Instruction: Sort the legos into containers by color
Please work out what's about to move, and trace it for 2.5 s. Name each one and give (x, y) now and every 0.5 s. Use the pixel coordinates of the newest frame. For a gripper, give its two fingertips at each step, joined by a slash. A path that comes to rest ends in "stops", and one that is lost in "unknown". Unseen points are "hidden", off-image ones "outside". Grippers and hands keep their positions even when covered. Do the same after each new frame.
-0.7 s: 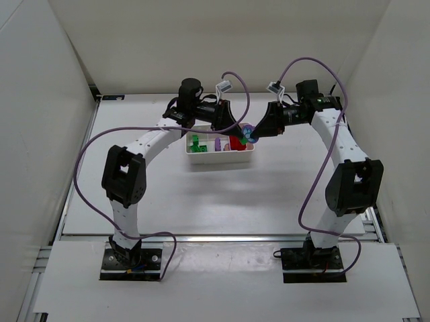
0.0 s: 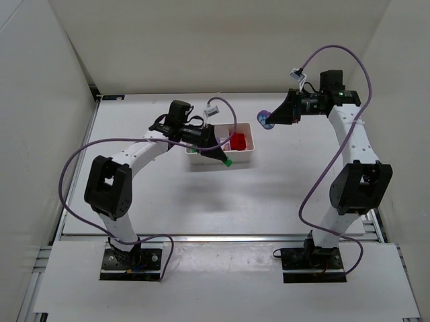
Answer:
small green lego brick: (227, 162) (199, 142) (194, 143) stops
rounded purple lego with blue print: (265, 119) (267, 121) (264, 122) (247, 125) (221, 130) (221, 140)
robot's left gripper: (226, 157)/(227, 159) (194, 136)/(201, 139) (187, 137)/(197, 140) (187, 122)/(205, 128) (159, 124)/(179, 126) (150, 127)/(172, 130)
robot's right gripper: (264, 121)/(265, 120) (266, 122)/(268, 121) (266, 124)/(268, 123) (250, 126)/(253, 124) (219, 133)/(223, 131) (216, 139)/(222, 136)

